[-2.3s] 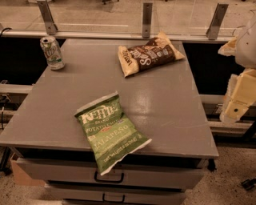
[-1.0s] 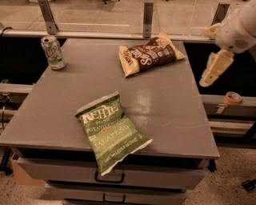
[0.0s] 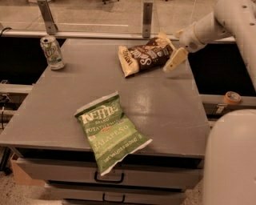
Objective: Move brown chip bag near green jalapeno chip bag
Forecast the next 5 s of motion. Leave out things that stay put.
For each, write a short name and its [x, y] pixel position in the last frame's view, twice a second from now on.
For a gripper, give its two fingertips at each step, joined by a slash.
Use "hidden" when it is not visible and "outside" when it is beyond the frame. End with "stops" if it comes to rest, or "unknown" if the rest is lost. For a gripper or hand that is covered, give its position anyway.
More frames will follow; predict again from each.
brown chip bag: [149, 55] [148, 55] [144, 57] [136, 60] [135, 60] [135, 60] [135, 60] stops
robot gripper: [166, 70]/[175, 35] [159, 71]/[168, 41] [157, 70]/[162, 47] [156, 69]/[158, 55] [156, 68]/[157, 58] [156, 67]/[156, 58] [156, 66]/[156, 59] [156, 65]/[156, 59] [156, 65]/[157, 55] [156, 65]/[159, 50] [155, 64]/[161, 44]

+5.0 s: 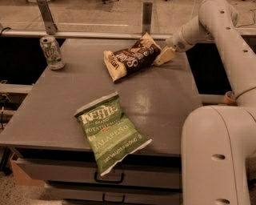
brown chip bag: [134, 58] [134, 58] [134, 58] [134, 59] [134, 59] [136, 56] [138, 50] [139, 52] [140, 55] [137, 64] [130, 73]
green jalapeno chip bag: [110, 132] [110, 132] [110, 132] [110, 132] [110, 132] [110, 132] [110, 132] [110, 132] [110, 132] [109, 132] [105, 134]
robot gripper: [155, 64]/[161, 44] [157, 67]/[167, 39] [155, 66]/[167, 37] [152, 66]/[160, 41] [149, 62]/[152, 46] [152, 55]/[153, 46] [155, 43]/[156, 37] [156, 43]/[157, 38] [155, 43]/[156, 37] [152, 50]/[153, 44] [146, 64]/[148, 57]

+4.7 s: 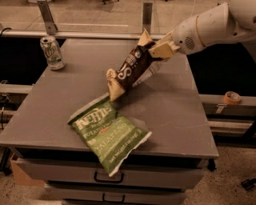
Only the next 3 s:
brown chip bag: [136, 66] [127, 77] [122, 82] [122, 83] stops
green jalapeno chip bag: [108, 133] [103, 134] stops
robot gripper: [150, 52]/[152, 46] [144, 69]/[146, 63] [141, 79]/[143, 73] [140, 82]/[144, 74] [138, 87]/[147, 74] [142, 94]/[165, 62] [159, 89]/[186, 50]

